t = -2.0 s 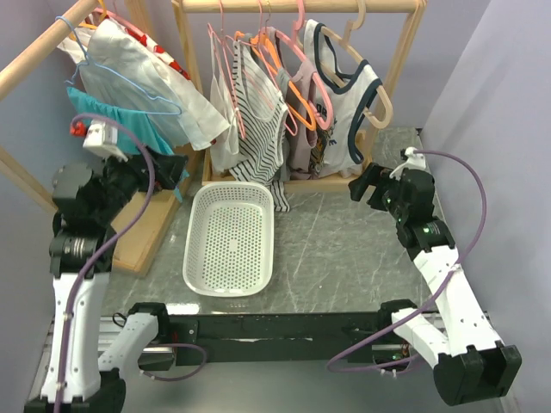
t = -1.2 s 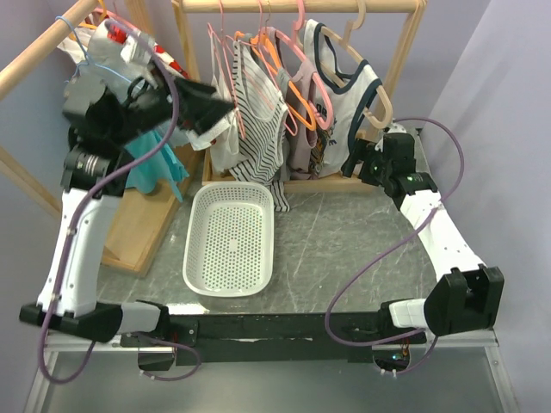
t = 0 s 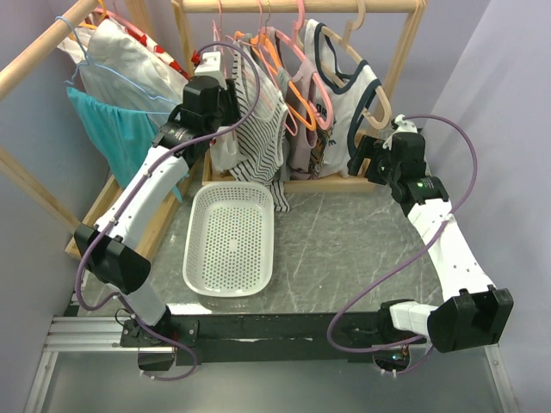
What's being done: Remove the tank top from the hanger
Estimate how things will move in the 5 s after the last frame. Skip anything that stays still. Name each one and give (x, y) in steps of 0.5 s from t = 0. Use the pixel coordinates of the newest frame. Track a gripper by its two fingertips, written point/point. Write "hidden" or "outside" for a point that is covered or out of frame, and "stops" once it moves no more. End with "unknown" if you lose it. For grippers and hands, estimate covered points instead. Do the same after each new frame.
white tank top: (226, 116) (228, 114) (229, 116) (224, 122) (223, 132) (234, 167) (248, 206) (265, 225) (275, 230) (280, 230) (285, 229)
pink wire hanger: (221, 72) (216, 72) (213, 73) (206, 75) (210, 82) (221, 111) (237, 150) (273, 173) (290, 179) (299, 178) (309, 176)
robot's left gripper: (224, 105)/(239, 104) (231, 104)/(231, 104) (224, 104)/(225, 104) (204, 119)/(205, 119) (211, 124)/(211, 124) (198, 156)/(199, 157) (215, 190)/(215, 190) (237, 208)/(237, 208) (265, 215)/(266, 215) (277, 203)/(278, 203) (279, 203)/(279, 203)
robot's right gripper: (349, 163)/(377, 170) (349, 164)/(377, 171) (349, 164)/(377, 171) (352, 162)/(380, 170) (354, 161)/(383, 170) (362, 148)/(391, 156) (364, 150)/(392, 158) (375, 159)/(406, 165) (362, 175)/(390, 175) (365, 173)/(378, 173) (370, 169)/(370, 169)

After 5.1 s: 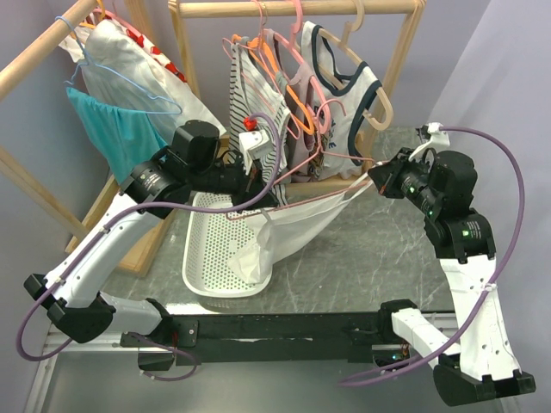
white tank top: (286, 229) (288, 228) (289, 229) (283, 234) (269, 243) (262, 251) (264, 256) (264, 256) (264, 258) (264, 261) (264, 262)
pink wire hanger: (310, 176) (310, 175) (300, 169) (298, 166) (307, 172) (323, 181) (342, 191) (347, 193) (353, 194) (359, 192) (367, 189)
robot's left gripper: (278, 202)/(279, 202) (269, 201)/(269, 201) (260, 200)/(260, 200) (261, 196)/(261, 196) (274, 199)/(274, 199) (285, 207)/(285, 207) (301, 213)/(301, 213) (303, 212)/(304, 215) (302, 210)/(304, 214) (271, 211)/(287, 238) (266, 237)/(283, 257)
robot's right gripper: (370, 169)/(370, 169) (392, 170)/(392, 170) (392, 176)/(392, 176) (375, 182)/(375, 182) (369, 179)/(386, 183) (324, 176)/(334, 176) (316, 172)/(324, 173) (324, 171)/(324, 171) (327, 176)/(327, 176) (334, 173)/(334, 173) (340, 169)/(340, 169)

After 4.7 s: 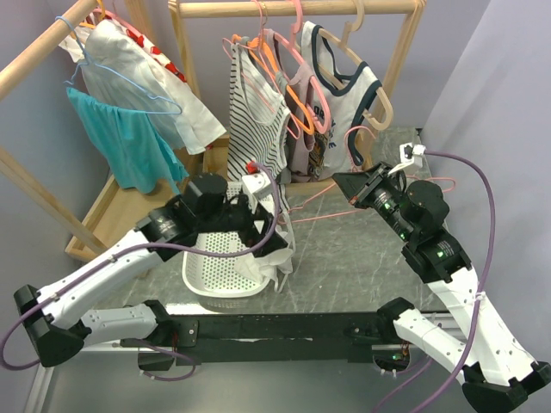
white tank top: (264, 262) (264, 263) (262, 263) (258, 259) (257, 256) (256, 253) (252, 237) (247, 221) (233, 209) (208, 238) (214, 252)
pink wire hanger: (362, 191) (371, 187) (382, 186) (398, 188) (415, 192) (429, 195) (433, 196) (437, 196) (439, 196) (429, 194) (415, 190)
white perforated basket: (229, 239) (229, 239) (227, 237) (220, 238) (216, 239) stops
robot's left gripper: (272, 218)/(288, 243) (271, 232)/(288, 252) (280, 235)/(300, 250) (279, 228)/(298, 247) (272, 240)/(286, 263) (271, 240)/(285, 262) (278, 250)/(278, 251) (287, 221)/(287, 221) (205, 149)/(205, 149) (216, 198)/(216, 198) (217, 190)/(249, 200)
robot's right gripper: (335, 173)/(335, 173) (344, 166)/(344, 166) (351, 166)/(351, 166) (361, 165)/(361, 165) (392, 166)/(392, 166) (395, 166)/(395, 166) (399, 167)/(399, 167) (407, 165)/(407, 165) (404, 160)/(404, 160) (394, 161)/(394, 161) (379, 161)/(379, 161)

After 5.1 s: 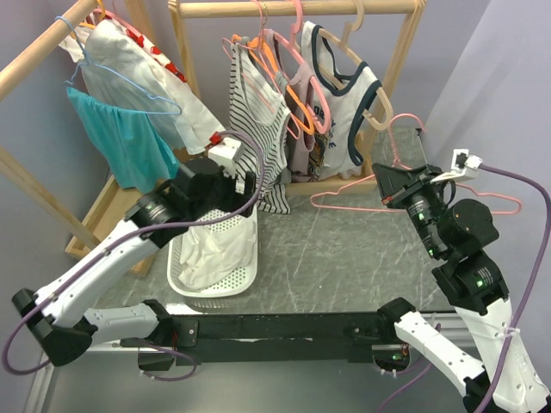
pink wire hanger: (412, 189) (386, 187) (361, 185) (360, 183) (360, 183) (329, 171) (249, 135) (202, 123) (210, 100) (217, 81) (216, 77)
robot's left gripper: (227, 183)/(257, 195) (285, 186)/(300, 209) (294, 202)/(301, 227) (294, 218)/(296, 222) (296, 222)/(296, 222) (281, 222)/(281, 222) (209, 208)/(209, 208) (186, 200)/(186, 200) (197, 167)/(197, 167) (219, 137)/(219, 137) (215, 123)/(215, 123)
robot's right gripper: (373, 162)/(373, 162) (339, 168)/(339, 168) (327, 168)/(327, 168) (332, 165)/(332, 165) (333, 166)/(335, 167) (356, 163)/(369, 167) (402, 157)/(418, 164) (387, 154)/(403, 163) (380, 154)/(398, 163) (368, 154)/(388, 163) (365, 152)/(386, 160)

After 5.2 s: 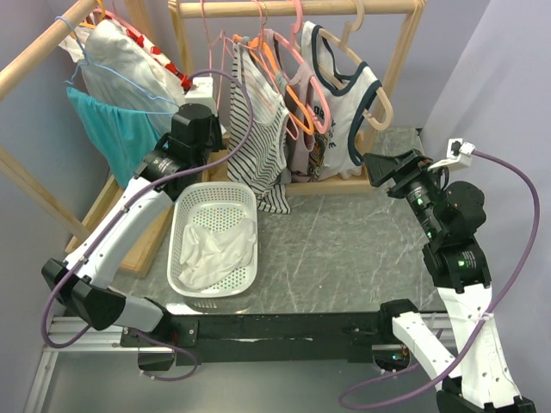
black-and-white striped tank top: (257, 131) (257, 131) (257, 131) (257, 131) (257, 131) (256, 131) (253, 133) (255, 134) (262, 136) (264, 137) (284, 150)
pink wire hanger: (263, 75) (263, 75) (263, 75) (263, 75) (263, 75) (259, 75) (252, 75) (252, 75) (263, 73) (264, 76) (289, 98)
robot's left gripper: (214, 127)/(217, 127) (201, 139)/(219, 138) (181, 136)/(217, 134) (231, 126)/(261, 137) (245, 143)/(272, 155) (246, 146)/(272, 158) (243, 146)/(270, 158) (242, 148)/(270, 159) (240, 148)/(268, 159) (236, 150)/(264, 159) (227, 139)/(257, 149)
robot's right gripper: (364, 152)/(385, 159) (354, 150)/(374, 154) (325, 149)/(343, 144) (292, 150)/(309, 144) (284, 134)/(300, 129) (276, 126)/(288, 122) (265, 122)/(275, 118) (270, 119)/(270, 119) (283, 109)/(283, 109) (288, 115)/(288, 115) (323, 150)/(323, 150)

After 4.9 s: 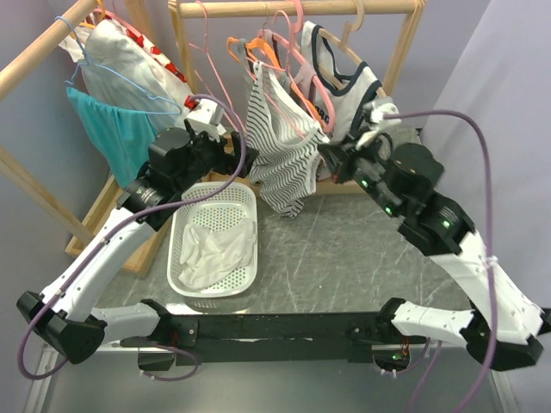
black-and-white striped tank top: (282, 146) (299, 176) (307, 182) (314, 187) (318, 193) (310, 200) (310, 201) (308, 204) (306, 207) (310, 212) (312, 213)
pink wire hanger: (286, 93) (314, 140) (325, 148) (336, 157) (342, 165) (330, 170) (330, 170) (332, 182) (334, 194) (334, 189) (331, 182)
robot's left gripper: (228, 140)/(258, 150) (230, 140)/(260, 150) (268, 120)/(293, 132) (283, 159)/(304, 172) (275, 157)/(297, 169) (286, 160)/(297, 166) (291, 162)/(291, 162) (254, 141)/(254, 141) (263, 153)/(263, 153) (275, 173)/(275, 173) (240, 172)/(267, 174)
robot's right gripper: (319, 144)/(319, 144) (351, 188)/(351, 188) (368, 186)/(368, 186) (367, 216)/(367, 216) (377, 215)/(377, 215) (364, 219)/(364, 219) (362, 219)/(362, 219) (362, 233)/(362, 233) (373, 241)/(373, 241) (373, 242)/(373, 242) (374, 231)/(374, 231)

